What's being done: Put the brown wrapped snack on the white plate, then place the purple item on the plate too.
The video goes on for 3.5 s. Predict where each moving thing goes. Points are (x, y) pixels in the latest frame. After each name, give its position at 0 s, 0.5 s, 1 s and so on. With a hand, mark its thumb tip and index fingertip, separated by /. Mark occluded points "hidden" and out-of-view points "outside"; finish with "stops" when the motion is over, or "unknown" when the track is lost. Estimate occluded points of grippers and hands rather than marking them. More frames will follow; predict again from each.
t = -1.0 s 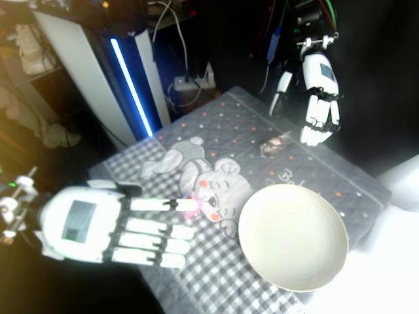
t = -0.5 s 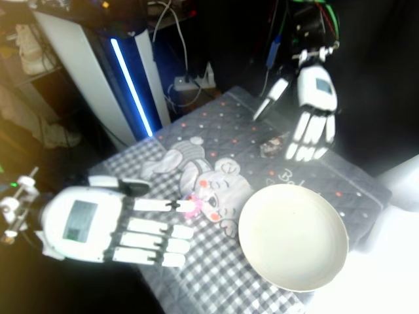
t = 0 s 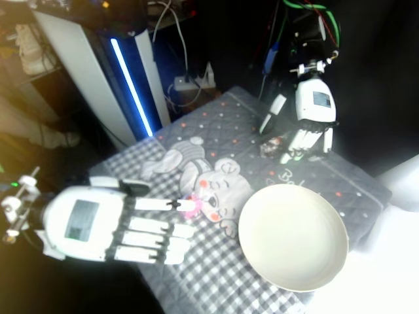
brown wrapped snack: (274, 146) (278, 150) (287, 201) (260, 229) (261, 228) (261, 228) hidden hidden
small pink-purple item: (192, 206) (192, 206) (192, 206) hidden hidden hidden hidden (323, 228)
left robot hand: (148, 188)/(195, 205) (150, 190)/(196, 208) (155, 190)/(202, 209) (191, 164)/(243, 164) (187, 194)/(228, 200) (190, 201)/(211, 209) (257, 193)/(278, 192) (291, 199)/(382, 218)
right robot hand: (261, 133)/(283, 162) (270, 145)/(283, 162) (275, 177)/(312, 213) (281, 147)/(335, 184) (264, 113)/(317, 143) (265, 115)/(316, 144) (263, 118)/(313, 148) (264, 118)/(311, 150)

